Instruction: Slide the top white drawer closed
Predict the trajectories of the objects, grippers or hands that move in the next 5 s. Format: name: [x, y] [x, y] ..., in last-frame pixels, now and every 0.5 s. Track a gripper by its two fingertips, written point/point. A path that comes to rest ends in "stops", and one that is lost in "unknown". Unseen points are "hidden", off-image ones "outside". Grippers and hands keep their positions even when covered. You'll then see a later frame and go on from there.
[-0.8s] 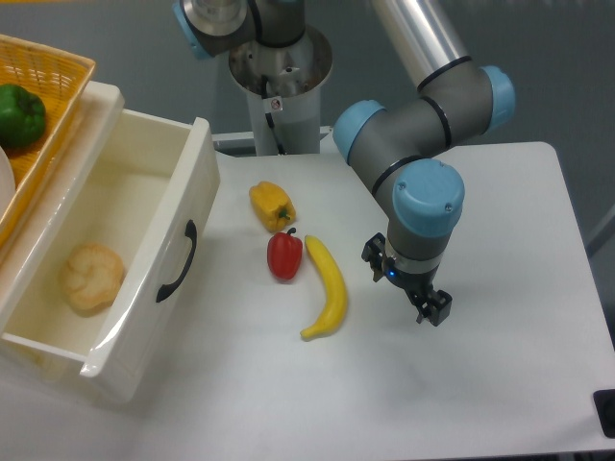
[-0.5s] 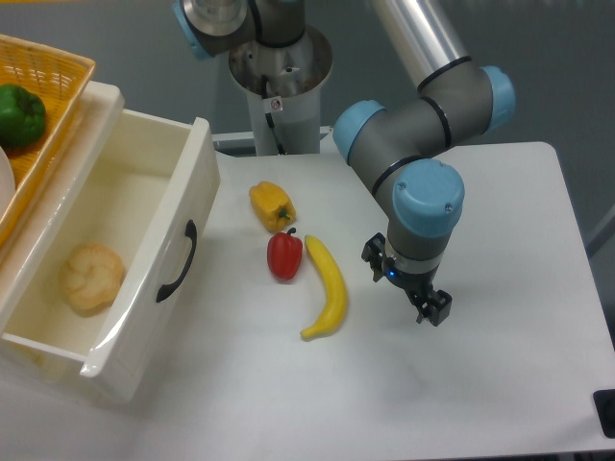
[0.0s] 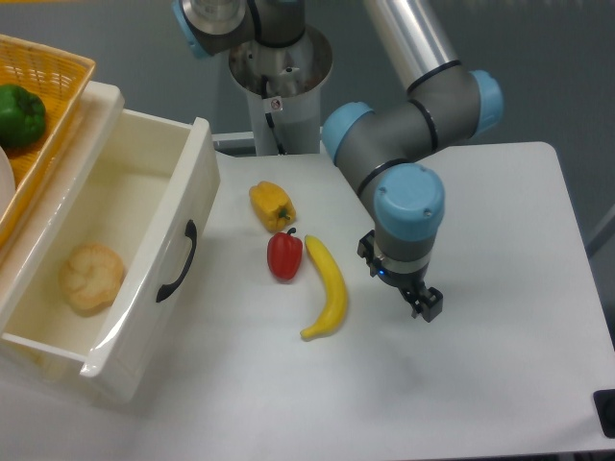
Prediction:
white drawer with black handle: [115, 253] [115, 253] [115, 253] [115, 253] [115, 253] [115, 253] [115, 253] [109, 251] [99, 248] [86, 246] [75, 243]
round bread roll: [92, 278] [92, 278] [92, 278] [92, 278] [92, 278] [92, 278] [92, 278] [86, 276] [75, 273] [61, 269] [48, 266]
gripper: [417, 309]/[378, 271] [404, 299]/[366, 262] [355, 303]/[326, 286] [290, 304]/[278, 299] [249, 289]/[244, 287] [224, 278]/[220, 276] [205, 274]/[201, 272] [196, 271]/[191, 269] [178, 268]/[173, 266] [167, 264]/[161, 261] [156, 262]/[150, 258]

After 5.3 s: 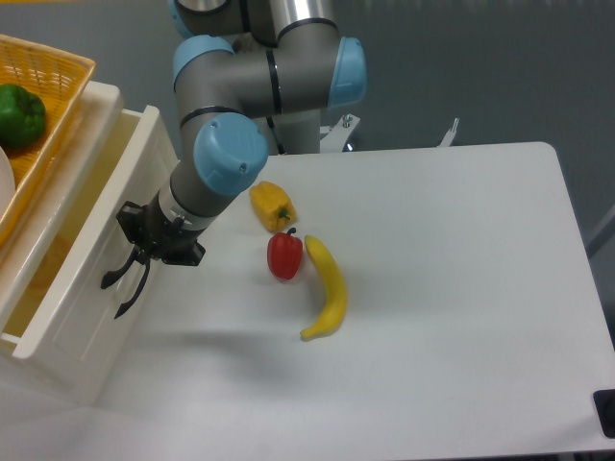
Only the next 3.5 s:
white drawer with black handle: [67, 240] [57, 237] [53, 236] [51, 236] stops
gripper: [144, 260]/[139, 256] [133, 257]/[127, 253] [129, 256]/[123, 252] [128, 256]/[122, 252] [121, 254]/[115, 250] [163, 269]/[129, 249] [276, 293]/[220, 272] [375, 295]/[323, 269]

